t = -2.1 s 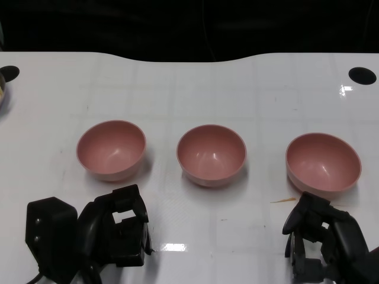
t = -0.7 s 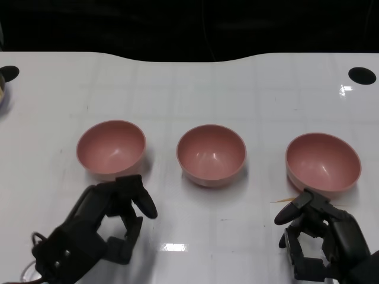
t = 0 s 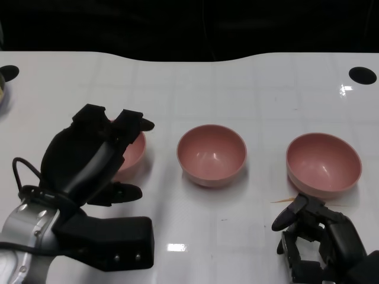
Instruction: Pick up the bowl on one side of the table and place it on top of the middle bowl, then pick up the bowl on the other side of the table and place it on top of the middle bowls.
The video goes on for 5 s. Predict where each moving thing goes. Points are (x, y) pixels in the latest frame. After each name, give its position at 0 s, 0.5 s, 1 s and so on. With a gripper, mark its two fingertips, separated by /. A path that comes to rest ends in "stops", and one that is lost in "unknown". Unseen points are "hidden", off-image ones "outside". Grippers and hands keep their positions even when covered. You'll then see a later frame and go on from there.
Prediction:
pink bowl: (111, 150) (111, 150) (111, 150) (111, 150) (110, 139) (125, 115) (166, 109) (201, 125) (215, 143) (211, 149) (211, 150)
left gripper: (141, 193)/(153, 125) (131, 195)/(140, 122) (121, 198)/(127, 153) (121, 188)/(127, 162) (124, 173)/(131, 157) (140, 153)/(147, 136) (176, 150)/(180, 131) (203, 165)/(209, 145) (214, 182)/(228, 153) (221, 189)/(247, 129) (205, 196)/(228, 126)
right gripper: (285, 233)/(273, 229) (284, 233)/(273, 231) (284, 234)/(272, 232) (282, 235)/(271, 233) (282, 235)/(271, 234) (282, 235)/(270, 234) (280, 235)/(268, 234) (278, 235)/(266, 234) stops

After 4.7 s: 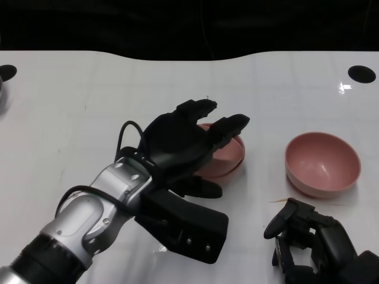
pink bowl: (323, 165) (323, 165) (323, 165) (323, 165) (323, 165) (323, 165) (323, 165) (323, 165) (326, 160) (328, 150) (296, 125)
left gripper: (221, 192)/(248, 119) (195, 199)/(214, 131) (170, 203)/(182, 150) (151, 222)/(170, 216) (140, 229)/(155, 233) (139, 228)/(148, 233) (141, 230)/(149, 233) (142, 233)/(151, 236) stops
right gripper: (278, 237)/(265, 237) (278, 237)/(266, 237) (279, 238)/(266, 238) (281, 239)/(268, 239) (280, 237)/(271, 217) (285, 231)/(284, 183) (302, 227)/(300, 161) (315, 225)/(305, 163) (317, 207)/(307, 167) (313, 187)/(307, 164) (283, 164)/(280, 142)

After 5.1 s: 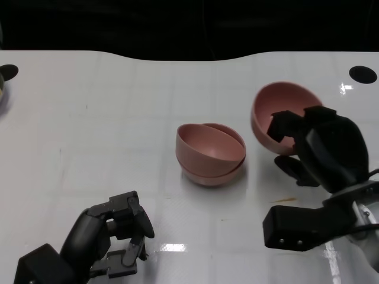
pink bowl: (288, 119) (246, 116) (226, 124) (217, 131) (216, 135) (217, 142) stops
left gripper: (143, 234)/(152, 237) (146, 235)/(154, 239) (150, 240)/(159, 244) (153, 243)/(162, 247) (154, 243)/(163, 247) (154, 243)/(163, 246) (153, 242)/(162, 246) (154, 242)/(163, 246) (154, 242)/(163, 246) (154, 242)/(163, 246) (151, 240)/(160, 243)
right gripper: (275, 159)/(273, 137) (242, 156)/(235, 134) (224, 163)/(213, 143) (216, 165)/(196, 121) (217, 163)/(197, 106) (218, 169)/(200, 112) (219, 186)/(200, 124) (222, 196)/(204, 131) (232, 212)/(219, 147) (245, 230)/(237, 166) (272, 236)/(260, 207)

